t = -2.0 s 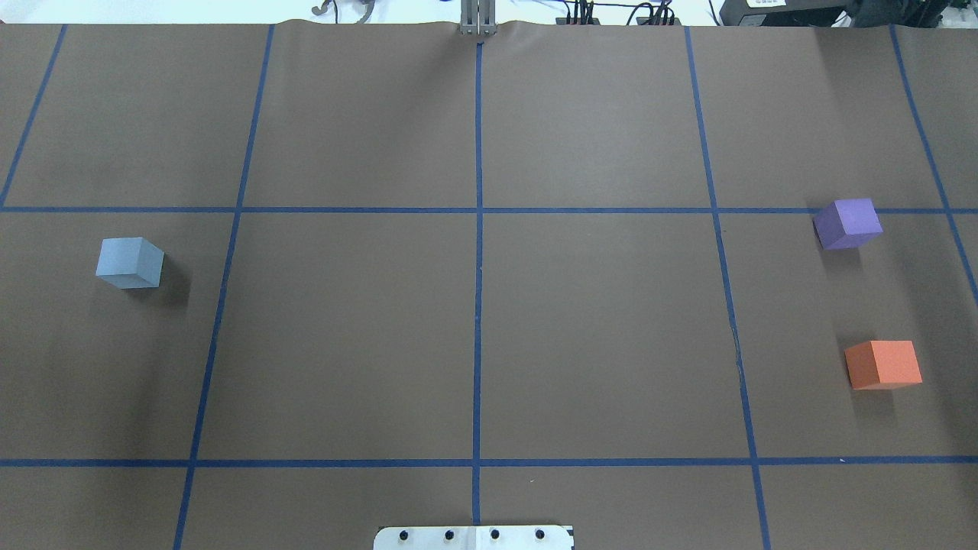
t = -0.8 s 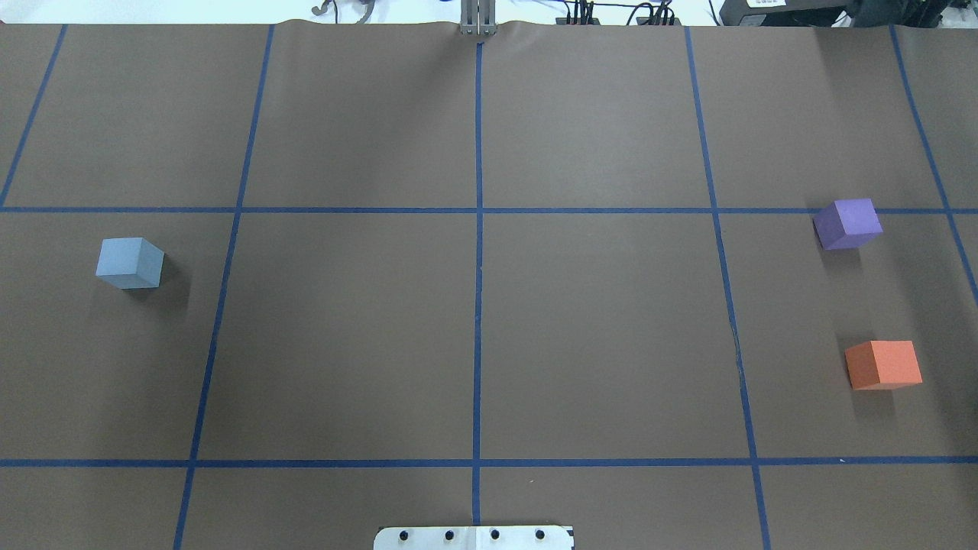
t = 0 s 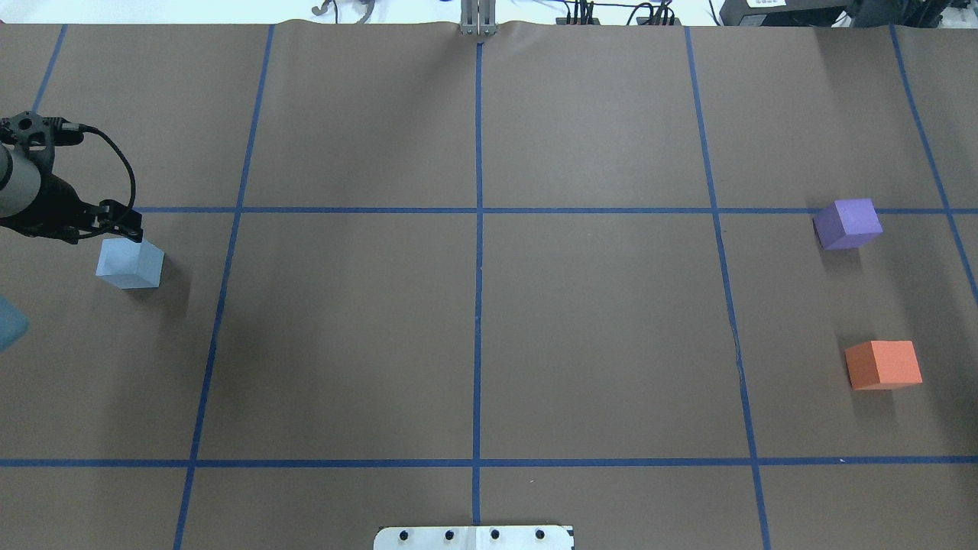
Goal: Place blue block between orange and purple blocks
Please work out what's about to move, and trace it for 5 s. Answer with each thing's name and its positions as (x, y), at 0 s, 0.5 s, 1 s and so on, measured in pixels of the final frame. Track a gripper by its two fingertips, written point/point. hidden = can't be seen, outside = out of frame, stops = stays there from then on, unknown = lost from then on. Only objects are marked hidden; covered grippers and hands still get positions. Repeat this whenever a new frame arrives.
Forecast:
light blue block: (130, 263) (130, 263) (141, 261) (228, 243) (314, 225) (434, 247) (472, 270) (480, 277) stops
robot's left gripper: (79, 238)/(139, 238) (91, 253)/(150, 254) (116, 274)/(160, 276) (151, 246)/(187, 247) (289, 231)/(326, 228) (429, 253)/(464, 252) (454, 279)/(487, 279) (456, 280)/(504, 280) (437, 236)/(496, 233) (319, 185)/(382, 182) (129, 172)/(196, 177)
robot's right gripper: outside outside outside outside outside outside outside (866, 41)/(936, 69) (763, 37)/(837, 70) (556, 126)/(635, 147) (460, 203)/(530, 214)

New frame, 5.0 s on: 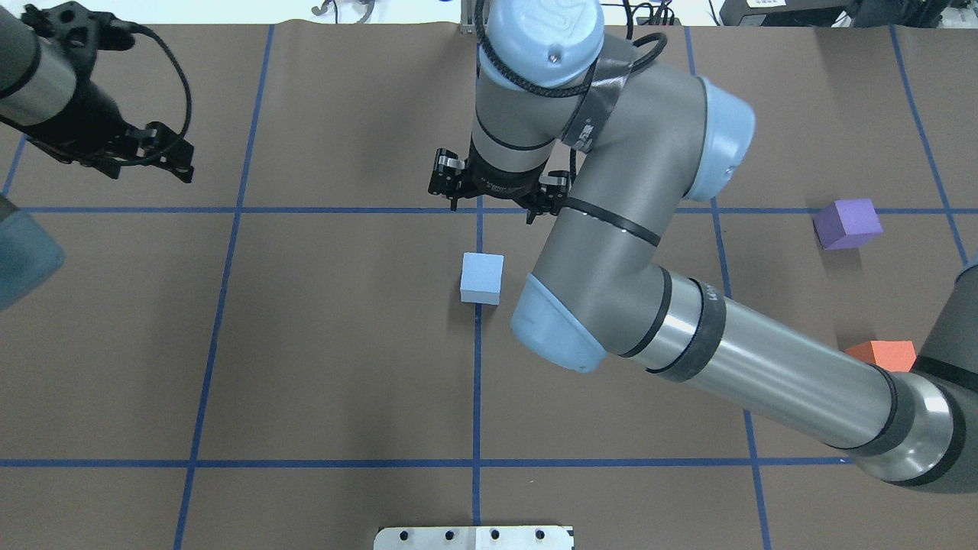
light blue block: (481, 278) (481, 278) (481, 280) (482, 284) (569, 248) (656, 212) (867, 210) (928, 257) (929, 271) (903, 274) (878, 278)
robot's left gripper: (118, 171)/(186, 176) (25, 161)/(101, 161) outside/(77, 156) outside/(66, 151) outside/(64, 152) outside/(17, 172) outside outside outside outside outside
robot's right gripper: (458, 206)/(526, 217) (449, 256)/(509, 262) (455, 267)/(510, 272) (467, 273)/(501, 276) (471, 269)/(508, 273) (604, 210)/(647, 210) (825, 201)/(868, 192) (899, 253)/(937, 246) (897, 262)/(932, 256) (853, 266)/(887, 261) (836, 272)/(869, 268)

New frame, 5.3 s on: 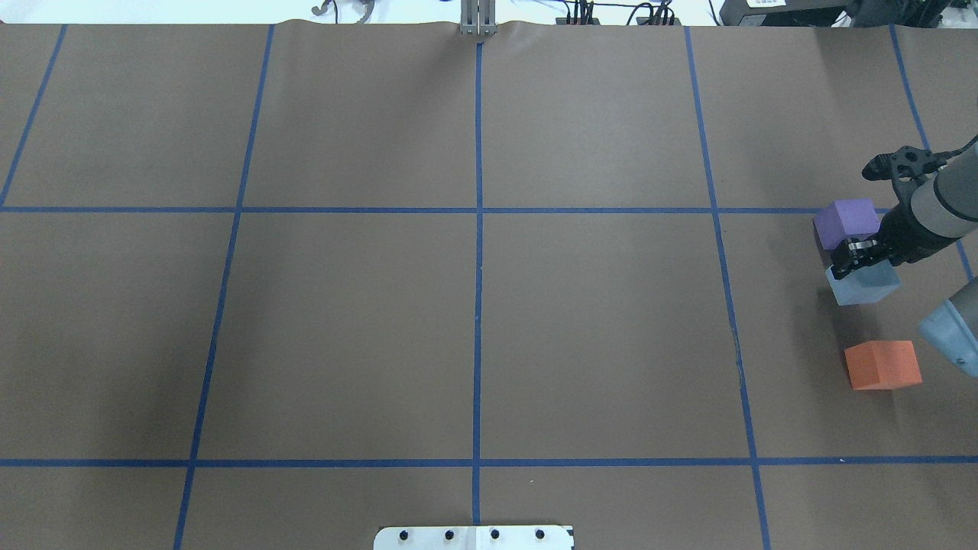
robot's right gripper: (835, 273)/(869, 269) (839, 279)/(872, 275) (834, 277)/(888, 271) (874, 228)/(929, 227) (967, 175)/outside outside outside outside stops

